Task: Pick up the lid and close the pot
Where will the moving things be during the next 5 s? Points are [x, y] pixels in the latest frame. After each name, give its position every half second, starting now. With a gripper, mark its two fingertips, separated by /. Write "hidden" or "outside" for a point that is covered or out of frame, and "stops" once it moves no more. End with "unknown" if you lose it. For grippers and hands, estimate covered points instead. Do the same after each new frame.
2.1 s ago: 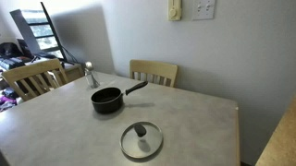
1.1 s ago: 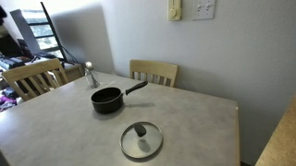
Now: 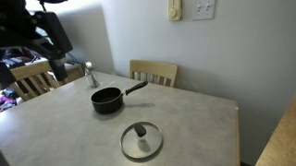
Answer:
gripper: [64, 78]/[13, 84] [107, 91]/[68, 100] [114, 107]/[78, 114] [116, 114]/[80, 120] [133, 119]/[103, 131] [135, 128]/[109, 138] [139, 126]/[114, 136] [153, 120]/[135, 133] [152, 120]/[136, 133] [153, 128]/[136, 141] [151, 126]/[135, 138]

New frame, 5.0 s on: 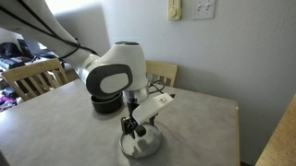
glass lid with black knob: [142, 139] [143, 138] [144, 136] [146, 133] [146, 119] [141, 106] [135, 96] [130, 88] [117, 85] [107, 88] [107, 93]
gripper: [151, 126]/[135, 138] [149, 128]/[136, 138] [147, 130]/[140, 136] [149, 128]/[141, 133] [150, 110]/[142, 114] [145, 97]/[138, 101] [138, 87]/[130, 91] [132, 82]/[126, 85] [119, 79]/[112, 81] [109, 83]/[102, 86] [112, 88]/[105, 90]

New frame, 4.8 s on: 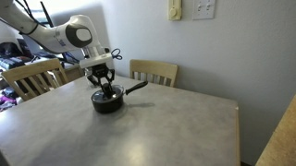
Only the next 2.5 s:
gripper: [111, 88]/[104, 91] [110, 89]/[103, 91] [108, 88]/[101, 90] [104, 88]/[98, 89] [106, 88]/[100, 89] [110, 86]/[98, 89]

